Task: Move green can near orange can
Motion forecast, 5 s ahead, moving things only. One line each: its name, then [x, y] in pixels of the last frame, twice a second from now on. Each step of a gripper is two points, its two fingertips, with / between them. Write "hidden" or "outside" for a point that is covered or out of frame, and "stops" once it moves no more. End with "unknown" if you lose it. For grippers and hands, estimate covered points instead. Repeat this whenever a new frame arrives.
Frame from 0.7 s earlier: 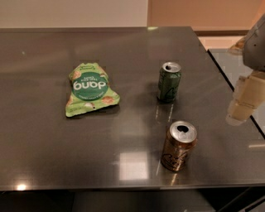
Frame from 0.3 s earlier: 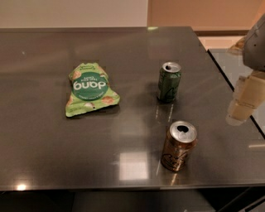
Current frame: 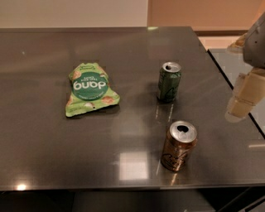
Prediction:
green can: [169, 82] [169, 82] [169, 82] [169, 82] [169, 82] [169, 82] [169, 82] [169, 82] [168, 82] [172, 83] [178, 85]
robot gripper: [231, 120]/[227, 49] [221, 107]/[218, 43] [213, 97]/[212, 40] [205, 90]/[206, 39] [193, 89]/[197, 42] [185, 90]/[189, 46] [176, 91]/[181, 51] [170, 89]/[174, 60] [167, 85]/[170, 65] [172, 86]/[174, 65] [180, 88]/[181, 65]

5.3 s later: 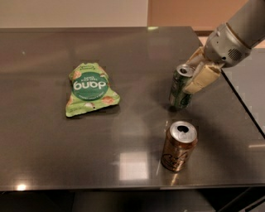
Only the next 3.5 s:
green can: [182, 87] [188, 99] [190, 107] [191, 112] [191, 115] [193, 109] [202, 98] [202, 98]
robot gripper: [185, 90]/[184, 66] [192, 103]/[189, 77] [195, 113]/[189, 85] [196, 119]/[189, 90] [196, 122]/[188, 92] [199, 124]/[186, 87] [212, 136]/[185, 75] [212, 136]/[185, 75]

